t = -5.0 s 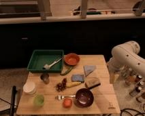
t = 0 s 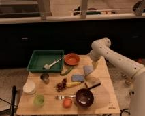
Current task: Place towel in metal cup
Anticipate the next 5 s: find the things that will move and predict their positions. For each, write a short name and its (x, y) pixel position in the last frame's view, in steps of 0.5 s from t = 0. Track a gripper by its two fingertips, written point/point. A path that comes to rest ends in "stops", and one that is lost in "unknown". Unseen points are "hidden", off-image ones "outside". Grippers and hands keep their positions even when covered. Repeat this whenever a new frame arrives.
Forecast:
robot's right gripper: (94, 69)/(88, 57) (93, 69)/(86, 58) (91, 70)/(84, 59) (90, 70)/(82, 60) (90, 71)/(82, 60) (89, 71)/(82, 61) (90, 71)/(83, 61) (91, 72)/(84, 62) stops

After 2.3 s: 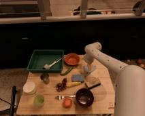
robot's right gripper: (89, 71)/(82, 61) (90, 71)/(83, 61) (91, 72)/(84, 62) (91, 72)/(84, 62) (91, 72)/(84, 62) (91, 72)/(84, 62) (92, 72)/(85, 62) (92, 72)/(85, 62) (92, 72)/(85, 62) (94, 73)/(86, 63) (93, 73)/(88, 66)

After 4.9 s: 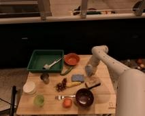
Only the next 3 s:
gray triangular towel: (90, 70) (89, 69) (88, 68) (88, 67) (87, 66) (86, 66) (86, 65)
robot's right gripper: (93, 73)/(87, 65) (92, 71)/(90, 69) (91, 69)/(91, 68) (92, 67)/(91, 66) (92, 66)/(91, 65) (89, 65)/(88, 64) (86, 64)/(85, 63)

